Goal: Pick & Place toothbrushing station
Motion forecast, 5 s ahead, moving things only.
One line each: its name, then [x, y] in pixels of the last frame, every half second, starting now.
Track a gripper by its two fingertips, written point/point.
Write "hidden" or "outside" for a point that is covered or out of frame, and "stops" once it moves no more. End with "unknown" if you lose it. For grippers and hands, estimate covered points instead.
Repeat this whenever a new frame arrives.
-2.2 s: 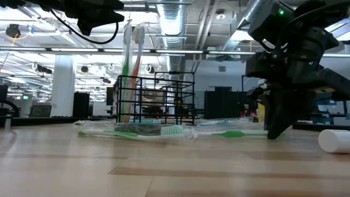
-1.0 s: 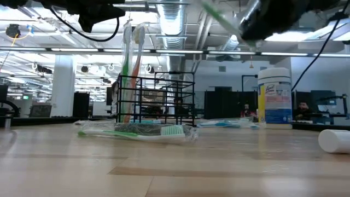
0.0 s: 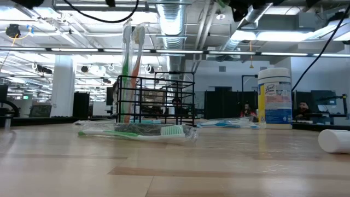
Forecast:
wrapped green toothbrush: [220, 1] [221, 1] [221, 1] [221, 1] [221, 1] [221, 1] [219, 1] [201, 1] [168, 1] [143, 10] [128, 32]
robot's left gripper: outside outside outside outside outside outside outside outside outside outside [137, 8]/[137, 8]
robot's right gripper: outside outside outside outside outside outside outside/[214, 2] outside/[214, 6] [221, 2]/[215, 9] stops

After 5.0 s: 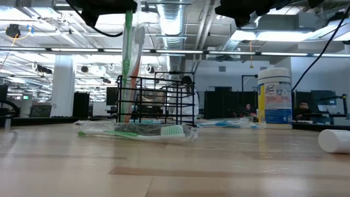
wrapped green toothbrush: [128, 32] [129, 33] [126, 34] [122, 47] [120, 56] [124, 64] [126, 70] stops
robot's left gripper: [137, 8]/[137, 8] [136, 9]/[137, 9] [134, 12]/[134, 12] [130, 26]/[130, 25] [127, 35]/[127, 34] [134, 53]/[134, 53] [133, 60]/[133, 60] [131, 62]/[132, 61] [132, 61]/[133, 60] [132, 58]/[134, 54] [132, 40]/[134, 34]

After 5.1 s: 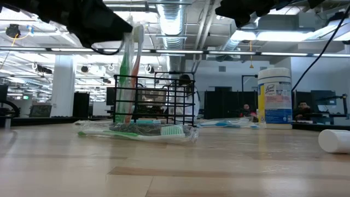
wrapped gray-white toothbrush: [104, 123] [104, 123] [104, 123] [104, 123] [104, 123] [104, 123] [104, 123] [104, 123] [103, 122] [101, 121] [101, 113]
robot's left gripper: [132, 35]/[133, 28] [129, 15]/[130, 7] [127, 13]/[130, 8] [128, 49]/[132, 47] [121, 74]/[125, 73] [114, 102]/[118, 101] [115, 111]/[117, 111] [116, 111]/[117, 112] [110, 124]/[110, 125] [109, 124]/[109, 124] [117, 109]/[117, 109]
robot's right gripper: [221, 6]/[217, 12] [221, 6]/[216, 12] [221, 6]/[216, 12] [221, 6]/[216, 12] [221, 7]/[217, 13] [221, 7]/[217, 12] [223, 11]/[218, 16] [218, 22]/[214, 27] [215, 22]/[210, 26] stops

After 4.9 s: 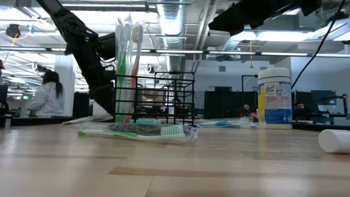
wrapped gray-white toothbrush: [98, 118] [112, 95] [125, 71] [133, 53] [133, 44] [131, 37] [127, 36] [130, 47] [130, 47] [127, 60] [127, 68]
robot's left gripper: [115, 114]/[115, 114] [124, 89]/[124, 89] [137, 61]/[137, 61] [144, 41]/[144, 41] [141, 28]/[141, 28] [131, 20]/[131, 20] [130, 18]/[130, 18] [136, 29]/[136, 29] [135, 30]/[135, 30] [129, 42]/[129, 42] [130, 59]/[130, 59]

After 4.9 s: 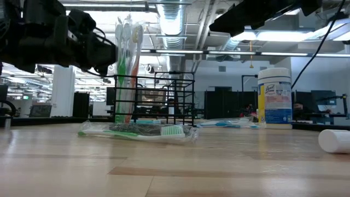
wrapped gray-white toothbrush: [127, 67] [129, 75] [129, 78] [132, 81] stops
robot's left gripper: [130, 54]/[130, 54] [131, 61]/[131, 61] [133, 66]/[132, 64] [131, 54]/[130, 49] [119, 17]/[115, 9] outside outside outside [146, 14]/[146, 14] [150, 43]/[150, 43] [160, 69]/[160, 69]
robot's right gripper: [216, 24]/[211, 28] [216, 25]/[212, 29] [217, 25]/[212, 30] [217, 25]/[212, 30] [217, 25]/[212, 30] [216, 25]/[211, 29] [218, 27]/[213, 31] [218, 28]/[213, 32] stops

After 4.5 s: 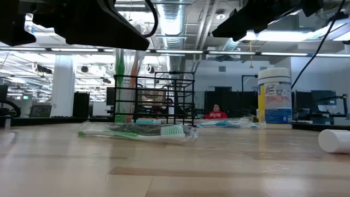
robot's left gripper: [150, 43]/[150, 43] [160, 69]/[160, 69] [159, 80]/[159, 80] [154, 99]/[151, 101] [151, 104]/[145, 107] [149, 107]/[142, 110] [146, 116]/[138, 121] [145, 119]/[138, 125] [152, 54]/[146, 54] outside outside
robot's right gripper: [219, 30]/[214, 34] [219, 30]/[214, 34] [219, 30]/[214, 35] [219, 31]/[214, 35] [219, 31]/[214, 35] [219, 31]/[215, 35] [219, 31]/[214, 35] [219, 31]/[214, 35] [220, 31]/[215, 35] [222, 31]/[217, 36] [232, 66]/[224, 71]

